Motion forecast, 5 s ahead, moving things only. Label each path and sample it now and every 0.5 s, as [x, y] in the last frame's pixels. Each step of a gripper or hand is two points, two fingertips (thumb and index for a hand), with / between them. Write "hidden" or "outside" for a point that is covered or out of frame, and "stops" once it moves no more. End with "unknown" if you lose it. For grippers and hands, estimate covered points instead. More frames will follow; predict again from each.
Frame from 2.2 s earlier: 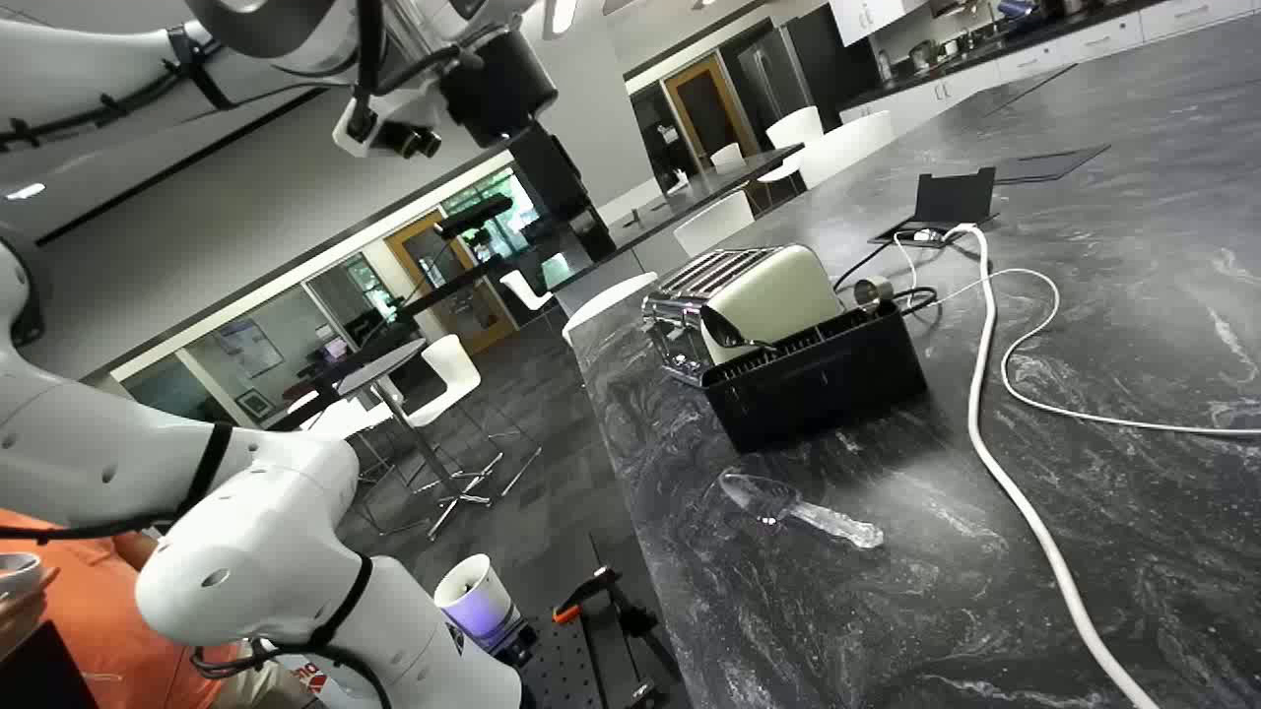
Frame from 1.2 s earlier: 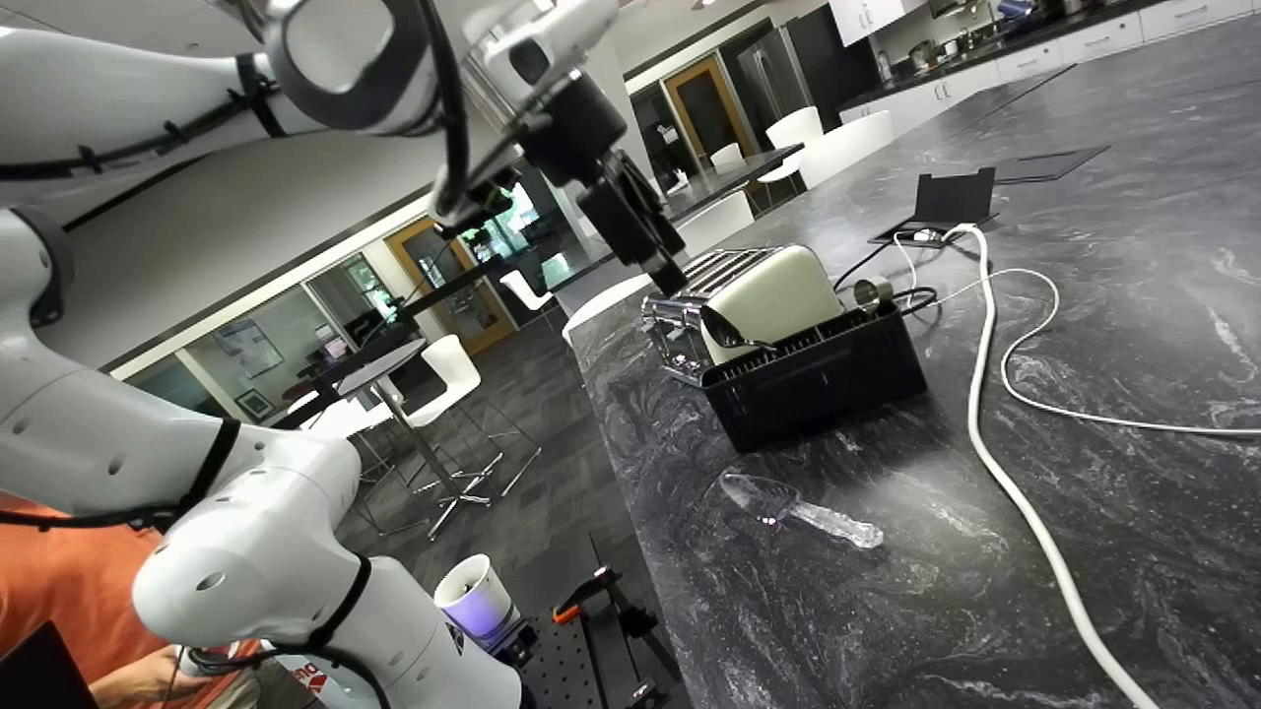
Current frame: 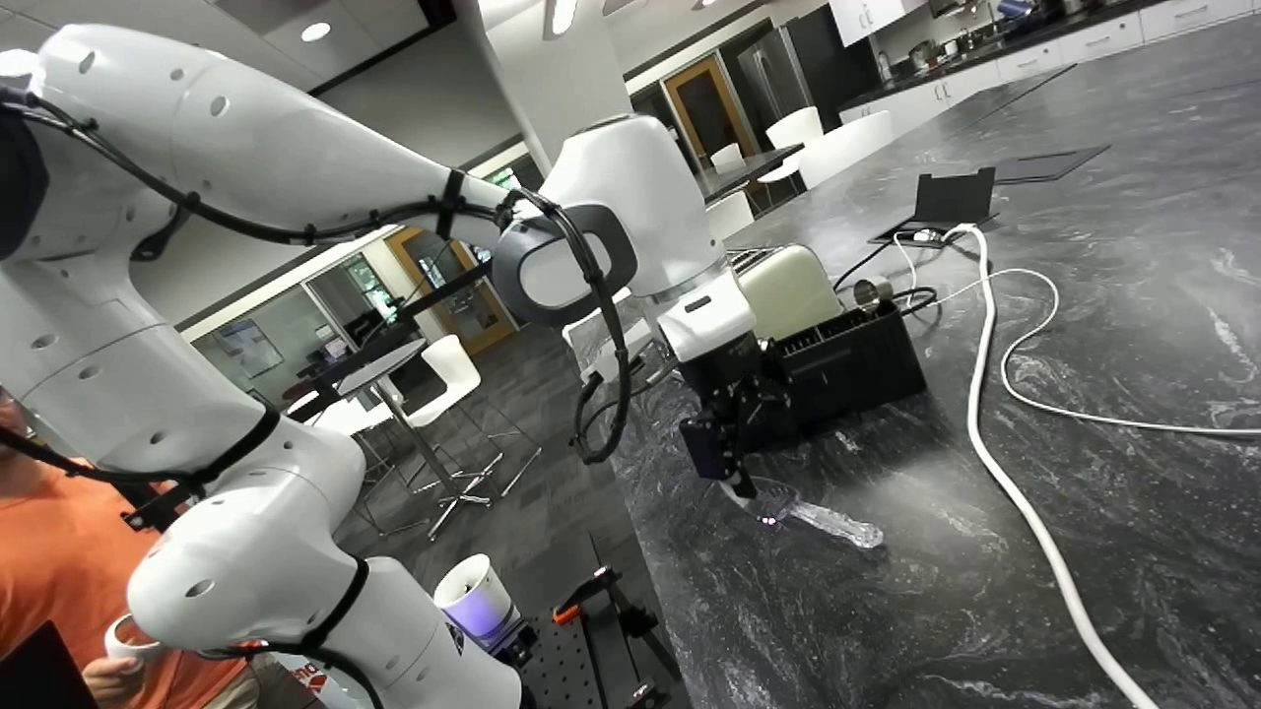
clear plastic cake server: [798, 510] [798, 510] [798, 510] [798, 510] [796, 511] [772, 465] [736, 387] [700, 310] [684, 277] hidden hidden
white VR controller: [134, 648] [142, 659] [146, 659] [149, 657] [131, 637] [124, 627] [130, 628] [136, 630] [144, 637] [164, 654] [185, 672]
operator's hand: [126, 660]/[144, 668] [129, 671]/[147, 678] [132, 672]/[153, 679] [135, 666]/[157, 674] [120, 646]/[140, 654] [115, 636]/[135, 644] [123, 636]/[143, 643] [131, 636]/[151, 642] [136, 623]/[159, 649] [151, 637]/[176, 665] [169, 656]/[195, 681]
gripper: [752, 493]/[787, 433] [784, 509]/[819, 447] [788, 542]/[825, 481] [788, 545]/[821, 491] [805, 528]/[817, 507] [792, 503]/[801, 489] [716, 372]/[724, 357] [702, 287]/[707, 271] [700, 272]/[706, 255] [644, 261]/[655, 247] [639, 277]/[652, 266]

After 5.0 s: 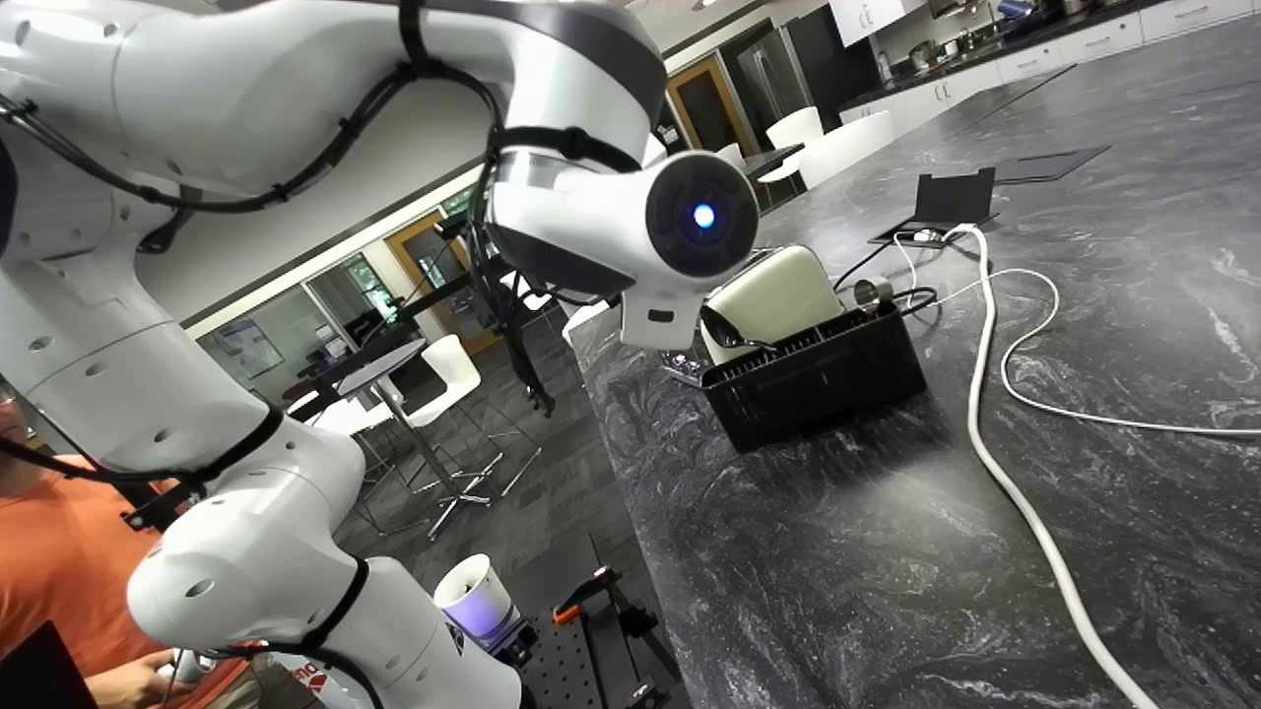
white VR controller: [185, 672] [183, 676] [177, 681] [186, 675] [177, 663] [151, 651] [152, 657] [154, 657] [119, 629] stops
operator's hand: [169, 656]/[195, 681] [163, 672]/[188, 696] [156, 685]/[173, 705] [168, 677]/[194, 694] [164, 661]/[194, 674] [145, 637]/[170, 651] [147, 628]/[165, 646] [147, 635]/[168, 645] [124, 632]/[156, 632] [121, 632]/[152, 622] [124, 632]/[153, 618]
gripper: [639, 277]/[652, 266] [673, 303]/[687, 295] [680, 324]/[693, 314] [690, 350]/[701, 339] [693, 375]/[715, 354] [679, 363]/[719, 313] [663, 322]/[691, 260] [702, 324]/[717, 265] [746, 333]/[759, 277] [808, 355]/[803, 317] [823, 348]/[806, 320]

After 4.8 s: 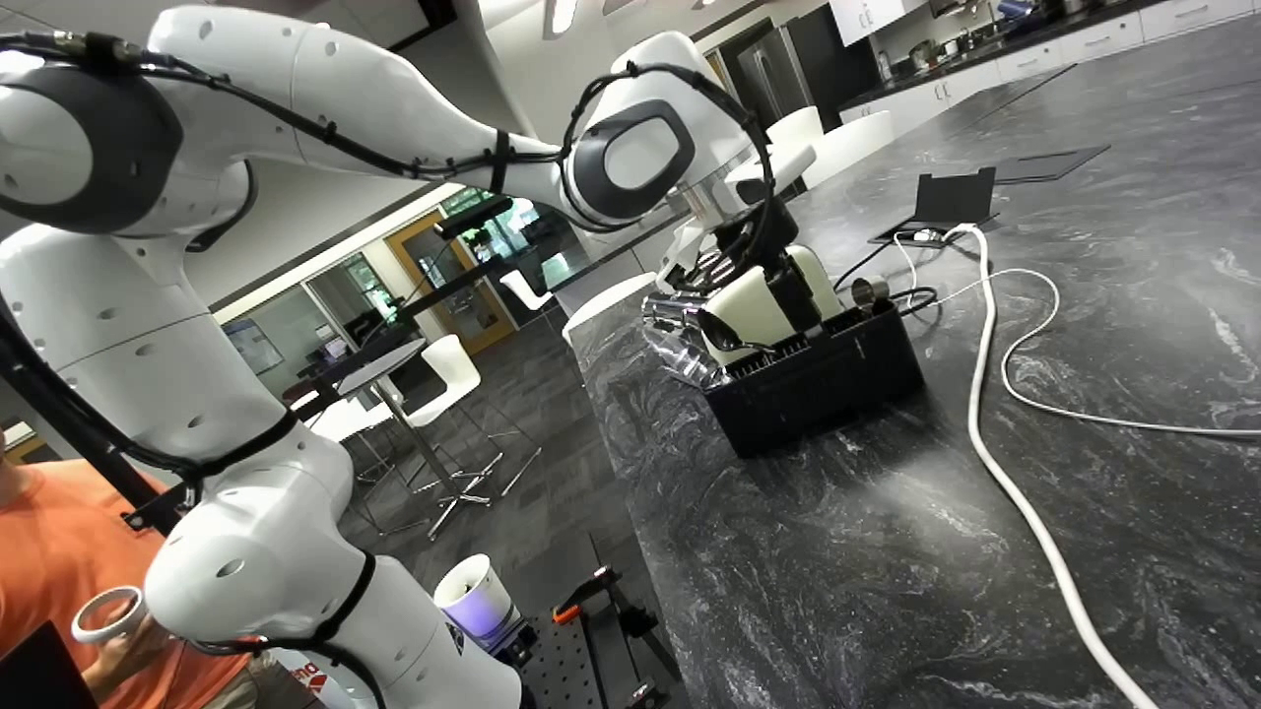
clear plastic cake server: [707, 376] [707, 376] [707, 376] [707, 376] [707, 376] [706, 385] [705, 372] [702, 356] [703, 335] hidden hidden
black utensil caddy: [814, 380] [814, 380] [814, 380] [814, 380] [814, 380] [814, 384] [819, 374] [821, 354] [816, 339] [822, 388] [822, 476]
black plastic serving spoon: [761, 353] [761, 353] [761, 353] [761, 353] [761, 353] [761, 358] [761, 345] [761, 325] [763, 301] [771, 318] [799, 358]
steel-capped utensil: [869, 293] [869, 293] [869, 293] [869, 293] [869, 293] [871, 292] [883, 285] [893, 268] [885, 264] [850, 331] [820, 442]
white VR controller: [112, 624] [119, 624] [135, 626] [145, 625] [148, 622] [135, 609] [112, 613] [69, 618] [26, 624] hidden hidden
operator's hand: [120, 632]/[150, 616] [129, 632]/[158, 621] [145, 634]/[171, 629] [154, 632]/[177, 630] [156, 630]/[179, 628] [141, 621]/[168, 621] [114, 623]/[148, 616] [71, 629]/[109, 623] [24, 636]/[55, 632] outside outside
gripper: [828, 348]/[813, 319] [814, 349]/[792, 321] [811, 366]/[788, 340] [823, 381]/[799, 356] [823, 385]/[813, 375] [818, 381]/[815, 377] [819, 374]/[817, 370] [813, 364]/[813, 359] [789, 348]/[793, 341] [762, 379]/[770, 372] [762, 447]/[774, 442]

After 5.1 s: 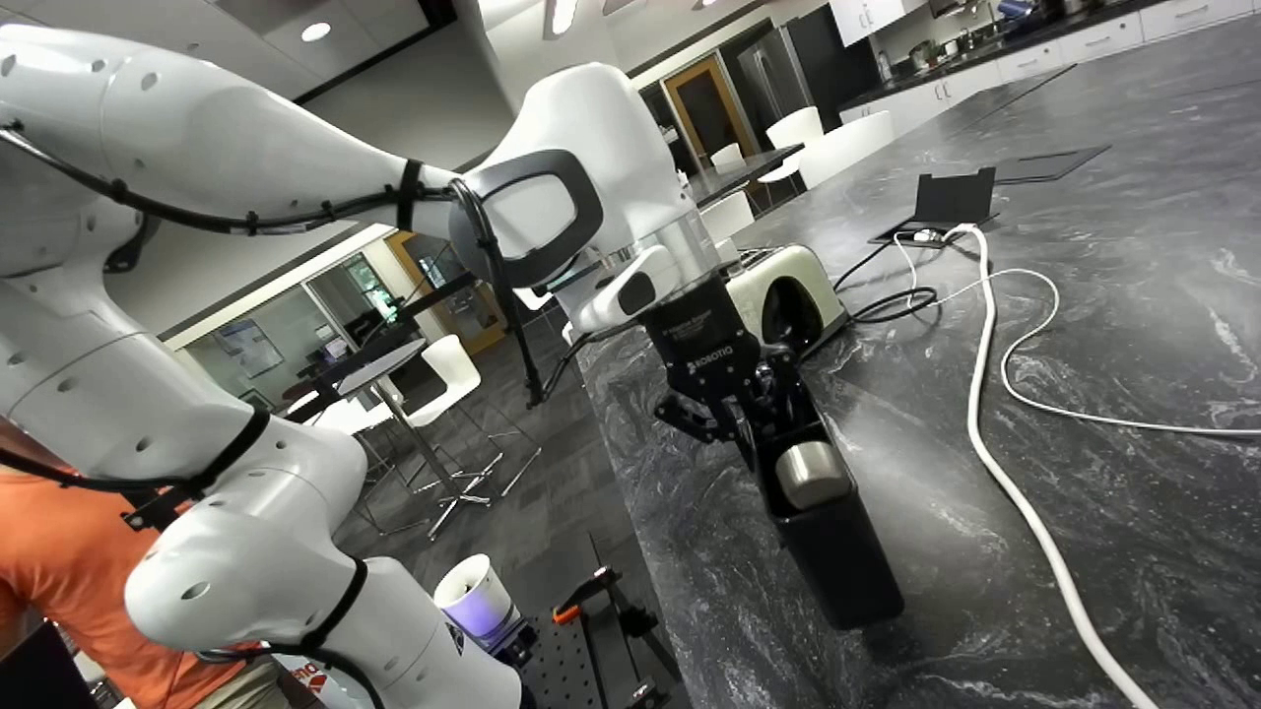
clear plastic cake server: hidden [783, 383] [796, 394] [810, 398] [815, 394] [816, 394] [816, 394] [816, 394] [816, 394] hidden hidden
black utensil caddy: [822, 502] [815, 558] [838, 571] [859, 573] stops
black plastic serving spoon: [808, 370] [819, 405] [837, 418] [851, 421] stops
steel-capped utensil: [812, 475] [797, 545] [817, 563] [842, 571] stops
gripper: [760, 464]/[772, 459] [761, 504]/[774, 501] [786, 516]/[799, 513] [803, 521]/[816, 518] [788, 520]/[833, 508] [756, 480]/[848, 442] [699, 426]/[789, 390] [715, 400]/[803, 376] [775, 417]/[868, 392] [794, 432]/[888, 413] [831, 434]/[884, 424]

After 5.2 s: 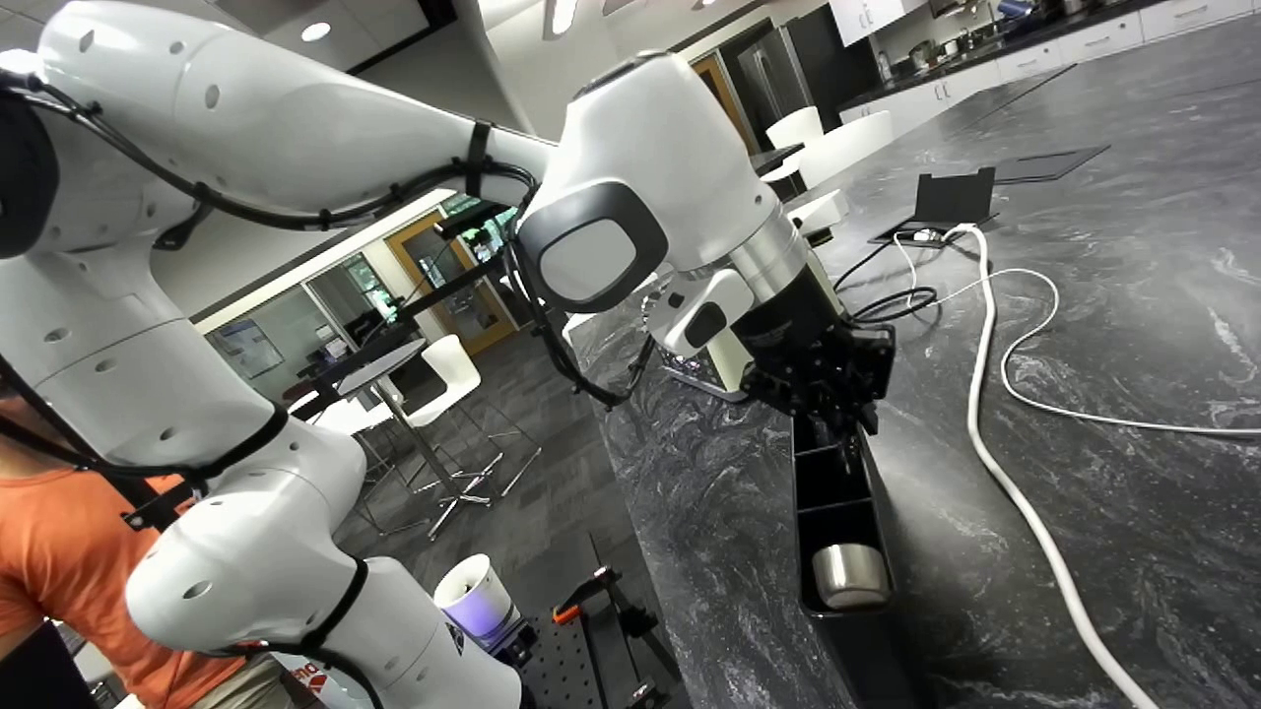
black plastic serving spoon: [853, 420] [848, 410] [834, 386] [805, 343] [776, 299] [660, 307] [636, 335] [688, 379] [728, 423] [739, 462] [748, 476]
steel-capped utensil: [849, 575] [834, 576] [821, 576] [811, 575] [800, 573] stops
white VR controller: hidden hidden hidden hidden hidden [19, 539] [69, 567] [95, 584] [119, 601] [134, 614] [129, 613]
operator's hand: outside outside outside outside outside [11, 548]/[37, 560] [61, 581]/[97, 593] [87, 599]/[120, 606] [111, 616]/[142, 620] [128, 629]/[157, 631] [122, 628]/[148, 632]
gripper: [846, 433]/[876, 427] [853, 430]/[869, 426] [854, 407]/[869, 402] [835, 357]/[849, 350] [771, 271]/[782, 260] [658, 288]/[668, 279] [644, 322]/[653, 314] [696, 366]/[705, 359] [729, 409]/[739, 402] [736, 443]/[746, 437] [746, 463]/[757, 458]

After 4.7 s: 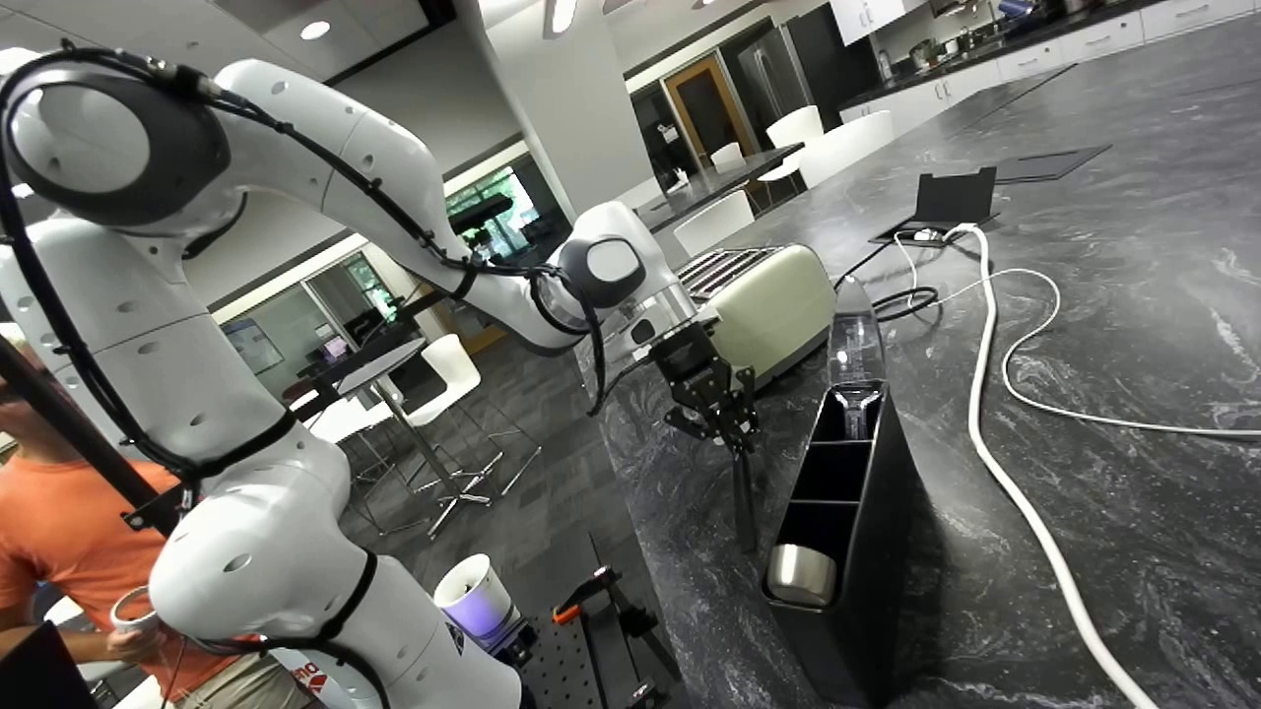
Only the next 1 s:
white VR controller: [140, 618] [113, 607] [12, 581]
operator's hand: [134, 632]/[162, 634] [106, 623]/[132, 629] [16, 597]/[45, 605]
gripper: [741, 455]/[750, 450] [745, 466]/[771, 453] [724, 418]/[780, 381]

